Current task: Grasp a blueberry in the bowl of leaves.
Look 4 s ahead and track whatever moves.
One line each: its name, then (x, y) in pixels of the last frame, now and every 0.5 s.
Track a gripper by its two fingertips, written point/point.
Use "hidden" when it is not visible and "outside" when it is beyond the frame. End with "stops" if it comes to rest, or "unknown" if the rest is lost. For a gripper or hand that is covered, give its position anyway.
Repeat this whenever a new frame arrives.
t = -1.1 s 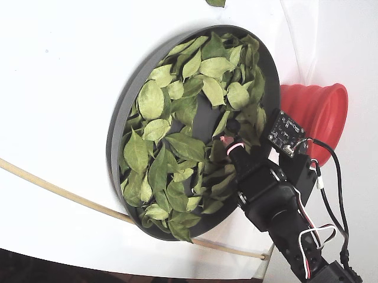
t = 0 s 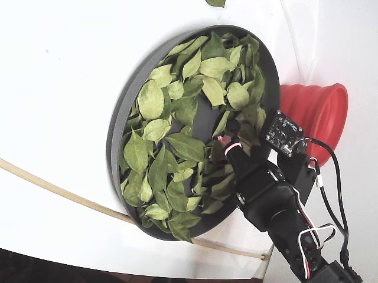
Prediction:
dark blueberry: (233, 126) (234, 126) hidden hidden (237, 121) (237, 118) (237, 118) (236, 120) (234, 123)
black gripper with pink tip: (219, 138)/(235, 139) (227, 131)/(242, 132) (230, 123)/(244, 126) (228, 120)/(243, 122) (224, 117)/(239, 119) (225, 114)/(239, 116) (226, 116)/(238, 116) (225, 118)/(236, 118) (222, 119)/(233, 121)

